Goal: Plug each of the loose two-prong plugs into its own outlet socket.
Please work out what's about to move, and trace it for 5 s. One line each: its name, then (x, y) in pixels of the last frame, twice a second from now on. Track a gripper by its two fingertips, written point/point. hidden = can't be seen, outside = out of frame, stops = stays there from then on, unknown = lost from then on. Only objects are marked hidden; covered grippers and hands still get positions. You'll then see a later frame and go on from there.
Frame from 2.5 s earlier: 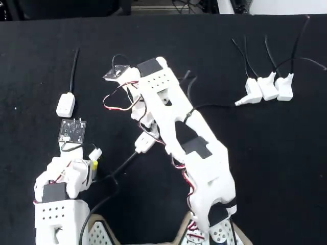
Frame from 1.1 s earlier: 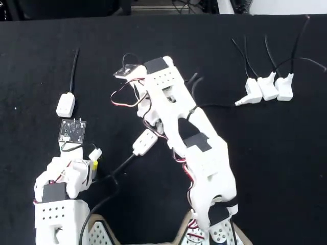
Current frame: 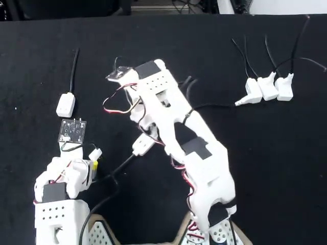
white outlet socket with black cord: (145, 143) (145, 143) (145, 143) (144, 143) (143, 145) (142, 148) (145, 149) (156, 144) (158, 146) stops
white two-prong plug with black cord: (154, 132) (153, 132) (153, 131) (153, 131) (152, 134) (150, 138) (153, 139) (165, 135) (167, 139) hidden hidden
right gripper: (150, 131)/(158, 135) (150, 130)/(158, 134) (149, 129)/(157, 133) (149, 130)/(157, 134) (148, 133)/(156, 137) (147, 136)/(154, 140) (149, 137)/(157, 141) (160, 134)/(169, 137) (163, 139)/(171, 140) (163, 143)/(171, 138) (164, 148)/(169, 140)

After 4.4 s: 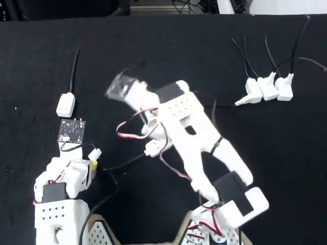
white outlet socket with black cord: (158, 146) (158, 146) (158, 148) (160, 149) (161, 148) hidden (230, 97) (230, 95) (231, 93) stops
right gripper: (163, 142)/(171, 138) (163, 148)/(169, 139) (164, 150)/(168, 142) (165, 151)/(169, 142) (175, 141)/(181, 134) (205, 116)/(213, 112) (231, 97)/(241, 97) (231, 95)/(243, 95) (231, 92)/(244, 92) (234, 74)/(251, 75) (264, 22)/(276, 20)

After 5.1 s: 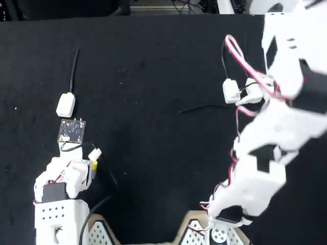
left gripper: (82, 177)/(92, 177) (82, 178)/(92, 178) (82, 178)/(92, 178) (82, 178)/(92, 178) (82, 178)/(92, 178) (56, 155)/(66, 154) (35, 141)/(47, 139) (40, 128)/(53, 125) (45, 114)/(59, 111) (53, 106)/(71, 103) (55, 106)/(73, 105)
right gripper: (271, 11)/(282, 8) (240, 55)/(250, 50) (171, 130)/(178, 126) (158, 145)/(164, 141) (153, 153)/(159, 149) stops

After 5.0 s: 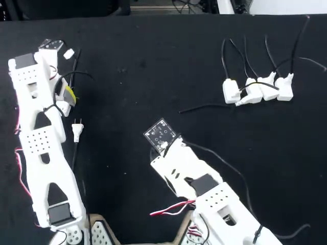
white outlet socket with black cord: (64, 104) (62, 104) (62, 104) (70, 107) (91, 125) (108, 150) (110, 157) (110, 158) (111, 158) (112, 160) (117, 168)
left gripper: (55, 106)/(73, 105) (55, 104)/(71, 104) (56, 103)/(70, 103) (63, 105)/(79, 106) (85, 121)/(101, 124) (104, 145)/(119, 150) (104, 143)/(118, 147) (95, 146)/(104, 148) (94, 150)/(103, 153) (98, 157)/(105, 160) (115, 174)/(122, 179)
right gripper: (153, 153)/(159, 149) (153, 153)/(159, 149) (153, 153)/(159, 149) (152, 152)/(158, 148) (163, 148)/(170, 144) (171, 141)/(178, 138) (171, 141)/(178, 138) (171, 141)/(178, 138) (171, 141)/(178, 138) (173, 139)/(180, 137) (186, 133)/(193, 131)

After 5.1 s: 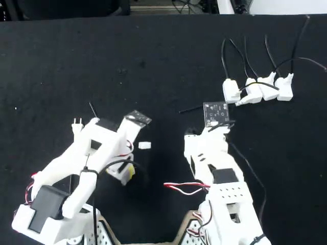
white outlet socket with black cord: (119, 169) (123, 161) (123, 161) (121, 166) (119, 170) (125, 175) (145, 172) (156, 169) (156, 169) (156, 169) (147, 182)
left gripper: (119, 178)/(126, 182) (110, 157)/(118, 162) (101, 125)/(109, 126) (97, 142)/(106, 144) (93, 159)/(102, 162) (100, 169)/(109, 173) (122, 164)/(130, 169) (129, 153)/(137, 157) (122, 140)/(131, 144) (115, 128)/(125, 130) (89, 155)/(108, 157)
right gripper: (188, 131)/(196, 130) (188, 131)/(196, 130) (188, 131)/(196, 130) (188, 131)/(196, 130) (188, 131)/(196, 130) (195, 127)/(202, 126) (203, 124)/(210, 124) stops

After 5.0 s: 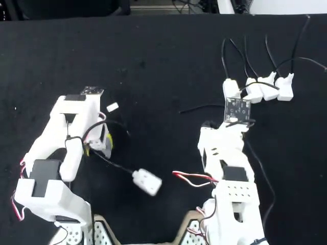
white outlet socket with black cord: (147, 182) (146, 184) (148, 182) (155, 170) (158, 161) (160, 156) (158, 158) (148, 155) (136, 145) (134, 143) (134, 143)
left gripper: (89, 155)/(108, 157) (89, 159)/(106, 162) (111, 180)/(122, 187) (133, 173)/(142, 179) (135, 162)/(144, 167) (143, 154)/(153, 160) (154, 153)/(167, 161) (147, 148)/(161, 155) (129, 127)/(144, 130) (82, 133)/(101, 137) (62, 138)/(80, 145)
right gripper: (205, 124)/(213, 124) (205, 124)/(213, 124) (205, 124)/(213, 124) (206, 124)/(214, 124) (211, 123)/(218, 124) (216, 122)/(223, 123) (219, 121)/(227, 123) stops

